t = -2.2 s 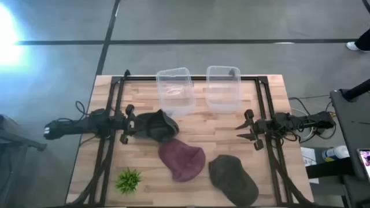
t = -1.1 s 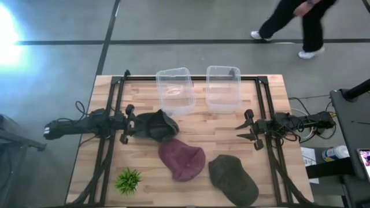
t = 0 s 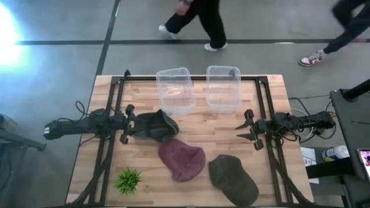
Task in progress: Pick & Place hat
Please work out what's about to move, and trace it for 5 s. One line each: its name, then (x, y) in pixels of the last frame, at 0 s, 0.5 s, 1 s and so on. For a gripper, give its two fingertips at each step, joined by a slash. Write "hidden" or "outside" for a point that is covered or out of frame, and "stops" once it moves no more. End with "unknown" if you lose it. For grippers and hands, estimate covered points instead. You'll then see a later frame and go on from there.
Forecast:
dark gray cap: (233, 180) (233, 180) (233, 180) (233, 180) (231, 178) (224, 166) (218, 153) (216, 151) (210, 147) (205, 142) (205, 133)
black cap: (155, 126) (155, 126) (155, 126) (155, 126) (155, 126) (154, 126) (151, 125) (151, 125) (148, 125) (146, 124) (144, 124)
maroon cap: (182, 159) (182, 159) (182, 159) (182, 159) (182, 159) (180, 158) (179, 155) (177, 154) (174, 153) (171, 153) (170, 153)
robot's right gripper: (236, 135)/(235, 130) (238, 127)/(236, 124) (237, 138)/(235, 139) (247, 174)/(250, 174) (261, 205)/(265, 201) (237, 184)/(242, 182) (232, 163)/(237, 162) (235, 166)/(240, 164) (226, 157)/(229, 155) (220, 149)/(222, 148) (220, 149)/(220, 149)

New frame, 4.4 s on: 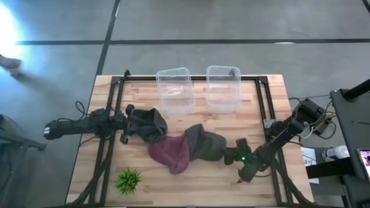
dark gray cap: (205, 144) (205, 135) (211, 119) (238, 75) (228, 80) (223, 87) (226, 86) (224, 90) stops
robot's left gripper: (146, 122)/(145, 129) (146, 122)/(145, 129) (146, 122)/(145, 129) (146, 122)/(145, 129) (146, 122)/(145, 129) (146, 122)/(145, 129) (146, 122)/(145, 129) (146, 122)/(145, 129) (146, 121)/(145, 127) (144, 116)/(141, 116) (141, 113)/(143, 115)
robot's right gripper: (221, 150)/(223, 148) (220, 149)/(220, 149) (231, 130)/(231, 130) (256, 91)/(256, 91) (244, 100)/(244, 100) (243, 88)/(243, 88) (231, 93)/(231, 93) (230, 88)/(234, 87) (222, 105)/(225, 99) (210, 136)/(214, 130) (204, 148)/(208, 143)

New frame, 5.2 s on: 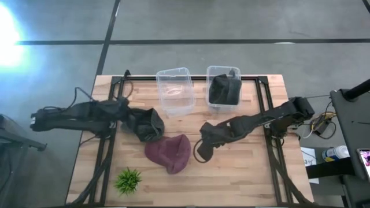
black cap: (143, 124) (143, 124) (143, 124) (143, 125) (151, 103) (160, 81) (181, 70) (205, 74) (209, 76) (211, 77) (212, 77)
maroon cap: (169, 153) (169, 153) (169, 153) (169, 153) (172, 152) (176, 151) stops
robot's left gripper: (143, 112)/(145, 115) (145, 106)/(147, 111) (145, 104)/(146, 109) (146, 111)/(145, 116) (141, 112)/(141, 112) (145, 91)/(145, 91) (175, 68)/(175, 68) (194, 72)/(194, 72) (198, 73)/(198, 73) (198, 74)/(198, 74) (202, 75)/(202, 75)
robot's right gripper: (201, 148)/(206, 143) (207, 150)/(211, 143) (216, 152)/(219, 145) (217, 153)/(219, 144) (218, 148)/(220, 140) (224, 125)/(228, 117) (226, 113)/(231, 106) (225, 103)/(231, 97) (224, 101)/(230, 94) (226, 104)/(232, 97) (222, 102)/(228, 95)

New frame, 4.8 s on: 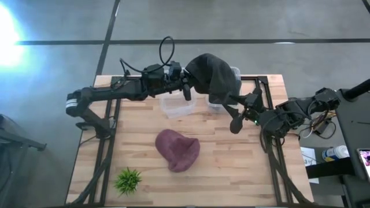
black cap: (211, 76) (214, 79) (218, 81) (230, 77) (225, 72) (217, 79) (216, 82) stops
robot's left gripper: (199, 73)/(199, 73) (204, 78)/(204, 78) (204, 82)/(204, 83) (199, 89)/(202, 95) (187, 112)/(192, 118) (170, 122)/(176, 127) (157, 132)/(163, 138) (157, 135)/(162, 139) (160, 133)/(164, 136) (165, 135)/(168, 137) (168, 142)/(171, 144)
robot's right gripper: (223, 104)/(229, 96) (225, 98)/(230, 93) (227, 94)/(230, 92) (240, 89)/(240, 89) (241, 81)/(241, 81) (226, 91)/(227, 91) (222, 96)/(227, 94) (225, 119)/(229, 115) (215, 154)/(219, 151) (198, 158)/(203, 156) (191, 155)/(196, 153)

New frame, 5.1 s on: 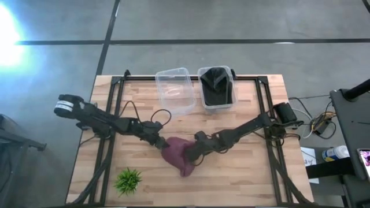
maroon cap: (180, 155) (180, 154) (183, 143) (185, 113) (172, 85) (176, 93) stops
robot's left gripper: (168, 143)/(171, 146) (172, 144)/(174, 147) (176, 143)/(176, 143) (167, 104)/(167, 105) (165, 89)/(165, 89) (170, 91)/(173, 91) (161, 86)/(165, 88) (142, 86)/(144, 89) (155, 104)/(153, 108) (143, 113)/(139, 118) (143, 113)/(140, 118)
robot's right gripper: (190, 154)/(195, 152) (191, 154)/(195, 152) (193, 150)/(197, 147) (218, 113)/(222, 110) (219, 114)/(224, 111) (219, 118)/(223, 114) (224, 119)/(226, 113) (241, 111)/(242, 104) (249, 126)/(247, 120) (247, 130)/(245, 124) (238, 137)/(237, 132)

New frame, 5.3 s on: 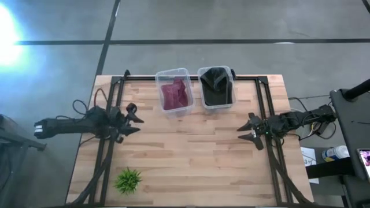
robot's left gripper: (141, 121)/(138, 127) (145, 121)/(144, 127) stops
robot's right gripper: (238, 137)/(237, 132) (238, 138)/(237, 132) (238, 138)/(237, 132) (238, 138)/(237, 132) (240, 134)/(238, 128) (239, 128)/(237, 121) (237, 131)/(235, 124) (237, 135)/(235, 128) stops

